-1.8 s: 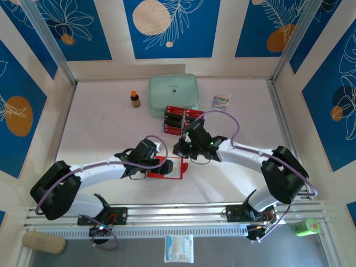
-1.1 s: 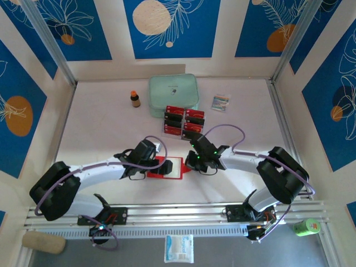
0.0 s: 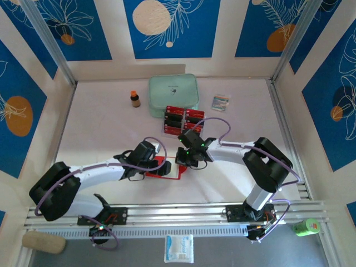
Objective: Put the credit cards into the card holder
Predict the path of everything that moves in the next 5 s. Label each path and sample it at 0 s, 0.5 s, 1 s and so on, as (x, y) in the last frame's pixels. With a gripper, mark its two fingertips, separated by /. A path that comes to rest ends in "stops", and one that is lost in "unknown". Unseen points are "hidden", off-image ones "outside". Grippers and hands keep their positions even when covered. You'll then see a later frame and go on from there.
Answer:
robot's left gripper: (150, 164)/(167, 167) (150, 163)/(167, 167) (150, 163)/(167, 167) (149, 164)/(166, 168) (149, 164)/(166, 168) (151, 164)/(164, 167) (153, 164)/(164, 166) (153, 164)/(164, 166) (153, 164)/(164, 166) (150, 163)/(166, 167) (144, 156)/(161, 158)
robot's right gripper: (179, 162)/(179, 162) (178, 161)/(178, 161) (176, 163)/(176, 163) (175, 162)/(175, 163) (171, 163)/(172, 163) (171, 162)/(171, 162) (170, 158)/(174, 160) (170, 158)/(175, 160) (167, 156)/(172, 158) (164, 156)/(169, 158) (157, 155)/(164, 158)

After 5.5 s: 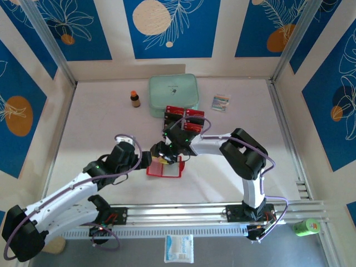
robot's left gripper: (128, 156)/(147, 155) (131, 161)/(150, 161) (133, 165)/(152, 167) stops
robot's right gripper: (151, 156)/(160, 161) (151, 155)/(160, 160) (155, 148)/(163, 153) (179, 159)/(190, 162) (186, 164)/(186, 164) (191, 160)/(191, 160) (191, 143)/(199, 146) (185, 127)/(193, 125) (186, 133)/(192, 129) stops

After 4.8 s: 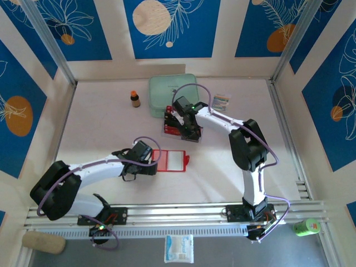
black credit card: (190, 135) (190, 135) (190, 135) (190, 135) (190, 136) (185, 137) (179, 138) (173, 142) (167, 156) (167, 159) (168, 159)
robot's left gripper: (133, 165)/(152, 167) (133, 165)/(152, 167) (133, 165)/(152, 167) (133, 165)/(152, 167) (133, 165)/(152, 167) (133, 165)/(152, 167) (133, 165)/(152, 167) (133, 165)/(152, 167) (134, 165)/(152, 167) (138, 158)/(157, 160) (139, 157)/(158, 159)
robot's right gripper: (187, 134)/(192, 130) (188, 133)/(191, 130) (188, 134)/(192, 130) (190, 135)/(194, 130) (190, 135)/(193, 131) (190, 135)/(191, 134) (186, 136)/(187, 136) (174, 138)/(174, 138) (169, 153)/(169, 153) (170, 156)/(171, 156) (170, 157)/(171, 157)

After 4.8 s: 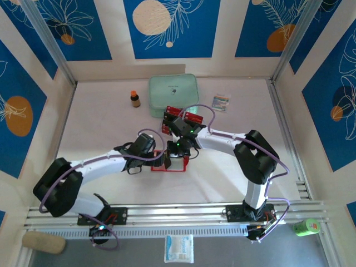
robot's right gripper: (170, 156)/(170, 156) (176, 155)/(176, 155) (177, 157)/(178, 157) (175, 155)/(175, 155) (175, 154)/(175, 154) (176, 155)/(176, 155) (175, 156)/(175, 156) (175, 157)/(175, 157) (176, 159)/(176, 159) (176, 160)/(176, 161) (173, 161)/(173, 161)

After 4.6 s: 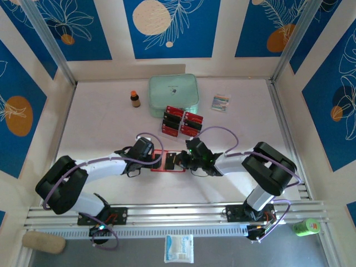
red card holder wallet: (169, 161) (169, 161) (169, 161) (169, 161) (167, 161) (165, 160) (164, 160) (165, 160) (171, 157) (174, 155) (174, 156)
black credit card: (170, 161) (169, 162) (167, 162) (167, 162) (165, 161) (163, 161) (162, 160) (164, 160) (170, 157) (173, 156) (173, 156)
robot's left gripper: (138, 158)/(156, 160) (138, 158)/(156, 160) (137, 159)/(156, 160) (136, 161)/(154, 161) (135, 161)/(154, 161) (135, 161)/(154, 161) (135, 161)/(154, 161) (134, 161)/(153, 161) (139, 157)/(158, 158) (143, 152)/(161, 154) (141, 152)/(159, 154)
robot's right gripper: (175, 160)/(176, 161) (172, 161)/(173, 161) (172, 153)/(174, 154) (171, 160)/(172, 160) (169, 161)/(169, 161) (165, 160)/(165, 160) (174, 156)/(180, 156) (183, 161)/(184, 161) (192, 156)/(192, 156) (192, 152)/(194, 152) (179, 152)/(179, 152)

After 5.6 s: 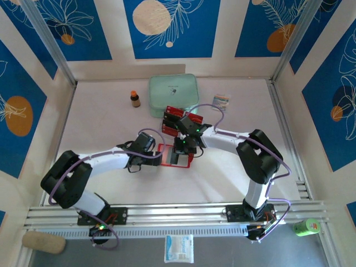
black credit card: (173, 156) (171, 155) (167, 156) (167, 156) (165, 156) stops
robot's left gripper: (138, 156)/(157, 158) (138, 156)/(157, 158) (138, 156)/(157, 158) (138, 156)/(157, 158) (138, 156)/(157, 158) (138, 156)/(156, 158) (135, 156)/(154, 157) (135, 156)/(154, 157) (135, 156)/(153, 157) (133, 155)/(152, 155) (142, 148)/(160, 148)
robot's right gripper: (178, 151)/(178, 151) (174, 152)/(174, 152) (171, 152)/(171, 152) (174, 154)/(175, 154) (172, 156)/(172, 156) (171, 155)/(171, 155) (172, 149)/(172, 149) (172, 153)/(172, 153) (170, 155)/(170, 155) (172, 150)/(172, 150) (185, 148)/(185, 148)

